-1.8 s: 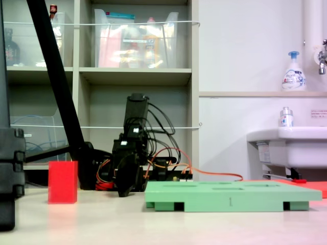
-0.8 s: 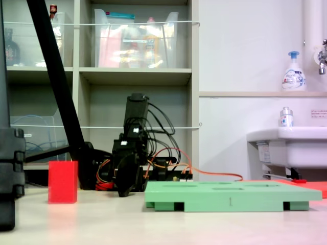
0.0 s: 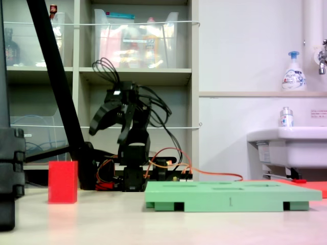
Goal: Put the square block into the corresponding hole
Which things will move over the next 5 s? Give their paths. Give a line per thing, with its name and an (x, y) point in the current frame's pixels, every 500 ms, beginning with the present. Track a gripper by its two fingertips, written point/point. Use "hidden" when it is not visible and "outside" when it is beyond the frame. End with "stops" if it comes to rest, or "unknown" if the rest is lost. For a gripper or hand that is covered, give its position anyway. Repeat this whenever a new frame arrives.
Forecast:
red square block: (63, 182) (63, 182) (63, 182) (63, 182) (63, 182) (66, 182) (69, 182) stops
black robot gripper: (91, 134)/(120, 143) (80, 120)/(117, 135) (51, 113)/(102, 144) (39, 135)/(97, 164) (28, 156)/(91, 184) (45, 178)/(87, 185) (63, 153)/(95, 160) (67, 137)/(102, 152) (59, 145)/(103, 164) (44, 154)/(99, 180) (39, 166)/(92, 189)

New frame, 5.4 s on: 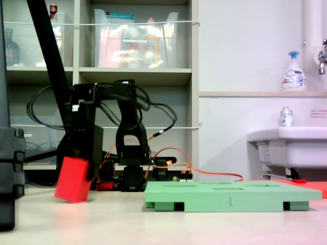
red square block: (74, 180) (81, 172) (117, 139) (178, 138) (195, 145) (211, 152) (220, 159) (227, 166) (230, 172) (229, 176) (227, 179)
black robot gripper: (59, 176)/(90, 180) (66, 168)/(98, 173) (103, 137)/(135, 140) (163, 139)/(195, 138) (178, 147)/(211, 144) (194, 155)/(227, 150) (202, 162)/(236, 157) (209, 170)/(244, 164) (212, 177)/(246, 171) (211, 180)/(245, 174) (202, 170)/(241, 166)

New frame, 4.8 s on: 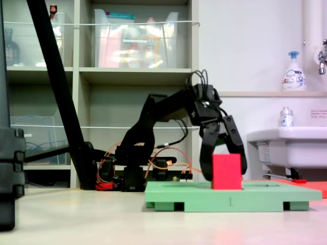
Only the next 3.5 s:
red square block: (227, 178) (228, 181) (229, 185) stops
black robot gripper: (209, 180)/(243, 174) (192, 155)/(238, 153) (174, 130)/(233, 132) (148, 115)/(194, 128) (120, 103)/(147, 128) (114, 157)/(123, 170) (123, 194)/(127, 195) (125, 196)/(129, 196)

